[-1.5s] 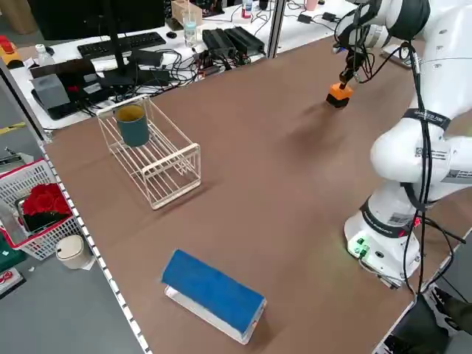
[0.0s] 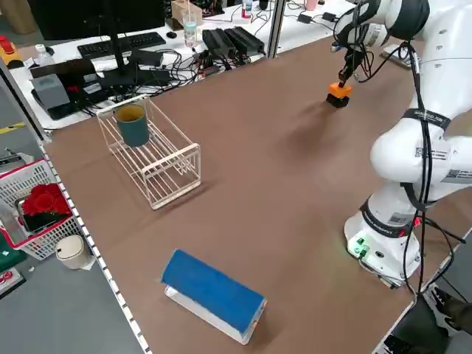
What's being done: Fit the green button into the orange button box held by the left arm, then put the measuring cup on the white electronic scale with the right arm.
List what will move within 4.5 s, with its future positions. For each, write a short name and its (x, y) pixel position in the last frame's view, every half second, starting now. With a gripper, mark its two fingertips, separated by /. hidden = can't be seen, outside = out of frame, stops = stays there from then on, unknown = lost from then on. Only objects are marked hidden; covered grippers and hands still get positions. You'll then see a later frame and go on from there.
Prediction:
black robot gripper: (340, 87)/(342, 87) (340, 87)/(342, 87) (340, 87)/(342, 87) (340, 86)/(342, 86) (338, 79)/(340, 79) (335, 72)/(338, 73) (324, 58)/(326, 58) (298, 32)/(301, 33) outside outside

